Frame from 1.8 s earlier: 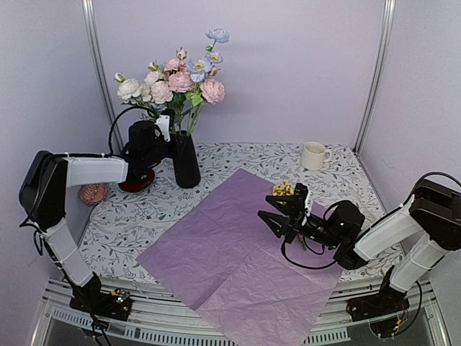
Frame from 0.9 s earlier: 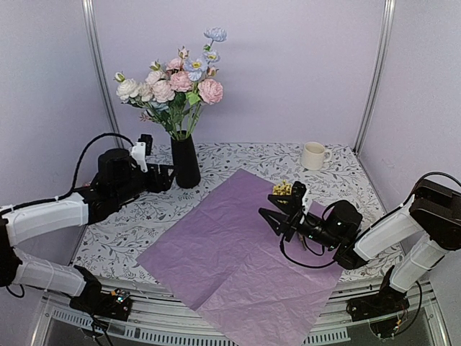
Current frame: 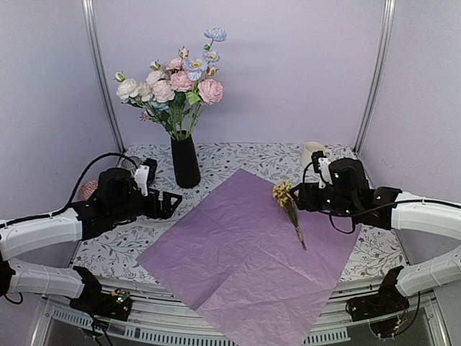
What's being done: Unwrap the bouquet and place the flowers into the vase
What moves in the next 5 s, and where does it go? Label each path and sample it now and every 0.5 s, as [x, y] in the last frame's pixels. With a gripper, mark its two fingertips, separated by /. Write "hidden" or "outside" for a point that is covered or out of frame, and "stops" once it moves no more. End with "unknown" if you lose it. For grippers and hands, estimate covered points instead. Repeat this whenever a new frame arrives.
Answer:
yellow flower bunch: [288, 205] [288, 205] [288, 205] [270, 182] [252, 157] [235, 138] [229, 143] [216, 144] [193, 124] [170, 104] [168, 100]
robot's left gripper: [159, 193]/[181, 198] [168, 186]/[189, 196] [168, 186]/[189, 197] [170, 185]/[189, 195] [199, 176]/[207, 183] [230, 163]/[235, 171] [236, 163]/[236, 164] [214, 166]/[215, 166] [168, 150]/[169, 150] [158, 114]/[158, 114] [169, 106]/[170, 106]
robot's right gripper: [290, 192]/[308, 191] [292, 227]/[306, 225] [293, 235]/[302, 234] [294, 228]/[295, 228] [264, 191]/[264, 191] [244, 199]/[245, 198] [241, 203]/[242, 202] [262, 194]/[273, 184] [265, 199]/[281, 188] [261, 206]/[277, 195] [258, 209]/[274, 196]

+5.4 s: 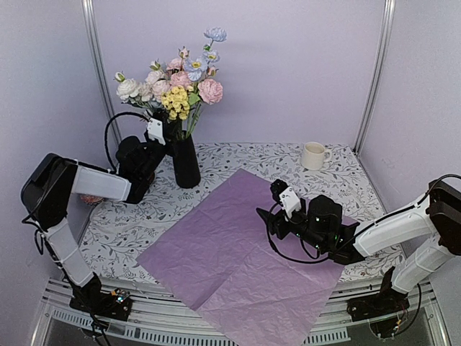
yellow flower bunch: [177, 115] [180, 128] [180, 128] [181, 131] stops
robot's left gripper: [176, 122]/[177, 123] [179, 138]/[179, 138] [179, 138]/[180, 138] [179, 145]/[183, 146] [171, 160]/[182, 164] [136, 157]/[161, 162] [111, 180]/[137, 183] [108, 177]/[133, 179] stops
robot's right gripper: [257, 210]/[273, 197] [256, 209]/[272, 196] [256, 210]/[272, 197] [256, 210]/[272, 197] [259, 207]/[275, 194] [298, 185]/[324, 179] [355, 169]/[381, 177] [349, 179]/[374, 179] [347, 177]/[370, 175] stops

